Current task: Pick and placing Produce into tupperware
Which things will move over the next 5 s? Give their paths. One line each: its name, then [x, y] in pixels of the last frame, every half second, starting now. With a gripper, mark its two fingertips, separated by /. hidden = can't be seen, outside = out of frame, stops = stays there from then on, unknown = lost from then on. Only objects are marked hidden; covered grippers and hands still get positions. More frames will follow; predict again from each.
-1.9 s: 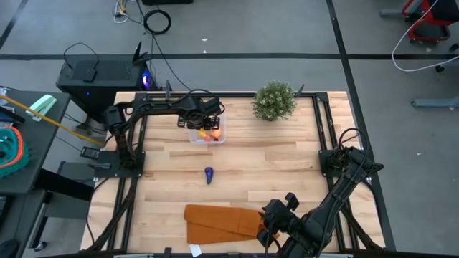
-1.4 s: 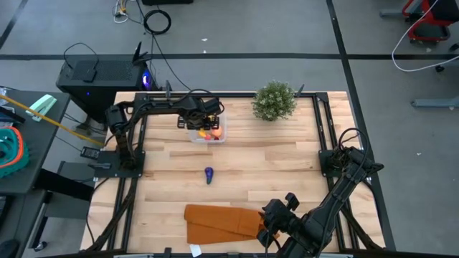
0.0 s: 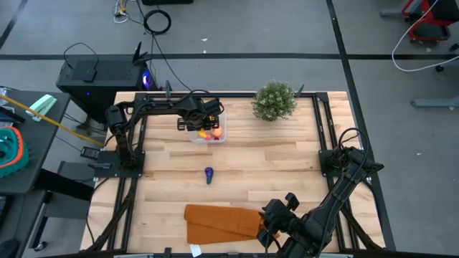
robot's left gripper: [197, 129]/[205, 128] [196, 128]/[205, 128] [198, 127]/[206, 128] [199, 117]/[207, 120] [203, 129]/[209, 135] [202, 156]/[205, 165] [197, 176]/[193, 184] [199, 173]/[193, 178] [204, 165]/[199, 168] [215, 167]/[208, 170] [213, 169]/[203, 172]

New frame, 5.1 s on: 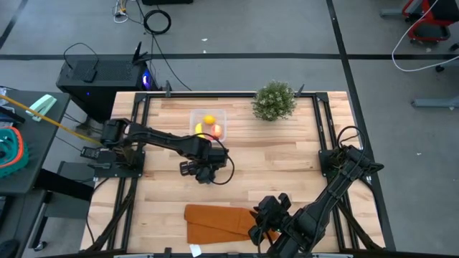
robot's left gripper: [213, 170]/[201, 173] [216, 172]/[204, 173] [217, 174]/[206, 176] [218, 174]/[207, 176] [217, 174]/[208, 176] [216, 176]/[208, 178] [215, 177]/[209, 178] [215, 175]/[210, 176] [218, 177]/[213, 178] [227, 176]/[222, 178] [231, 153]/[227, 157]

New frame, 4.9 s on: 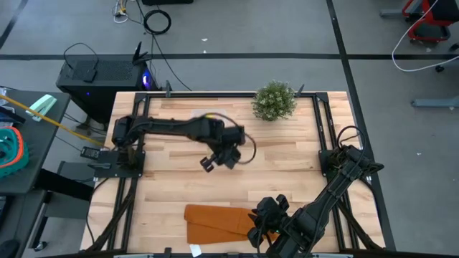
purple toy eggplant: hidden hidden hidden hidden [201, 117] [205, 123] [204, 126] stops
robot's left gripper: [232, 160]/[228, 163] [228, 132]/[225, 137] [220, 112]/[219, 117] [205, 105]/[207, 109] [202, 116]/[205, 119] [207, 123]/[210, 126] [208, 121]/[212, 123] [202, 125]/[205, 127] [203, 126]/[206, 128] [204, 125]/[208, 127] [206, 124]/[210, 127]

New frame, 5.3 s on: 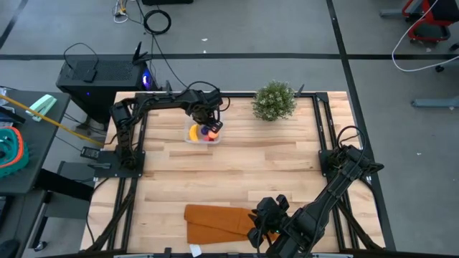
robot's left gripper: [206, 124]/[211, 127] [207, 125]/[212, 129] [211, 120]/[215, 124] [208, 119]/[212, 125] [212, 135]/[214, 142] [209, 139]/[210, 146] [205, 126]/[206, 131] [200, 93]/[200, 97] [218, 115]/[218, 116] [199, 131]/[199, 132] [180, 127]/[180, 128]
robot's right gripper: [249, 215]/[253, 211] [249, 215]/[253, 211] [249, 215]/[253, 211] [249, 215]/[253, 211] [249, 215]/[253, 211] [249, 215]/[253, 211] [249, 215]/[252, 211] [246, 210]/[250, 206] stops

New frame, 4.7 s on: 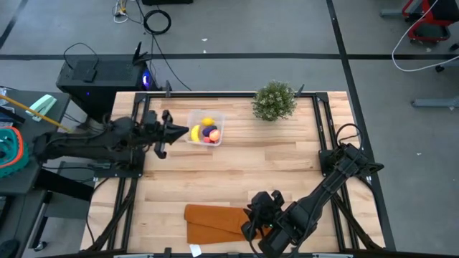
robot's left gripper: [190, 129]/[190, 129] [177, 126]/[177, 127] [172, 130]/[172, 131] [174, 140]/[174, 140] [179, 147]/[179, 147] stops
robot's right gripper: [244, 210]/[248, 206] [243, 207]/[247, 204] [243, 207]/[247, 204] [243, 207]/[247, 204] [242, 204]/[246, 201] [238, 195]/[242, 192] [234, 176]/[234, 176] [189, 162]/[189, 162] [191, 103]/[191, 103] [254, 86]/[254, 86] [281, 127]/[281, 127]

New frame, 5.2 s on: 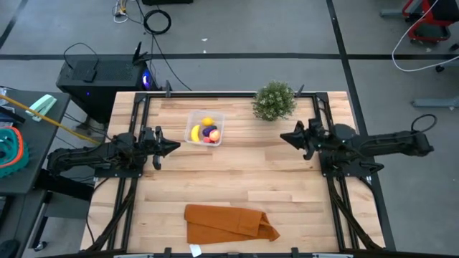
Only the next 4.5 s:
robot's right gripper: [281, 135]/[281, 135] [281, 138]/[281, 138] [302, 128]/[302, 128] [309, 127]/[309, 127] [288, 142]/[288, 142] [286, 146]/[286, 146] stops

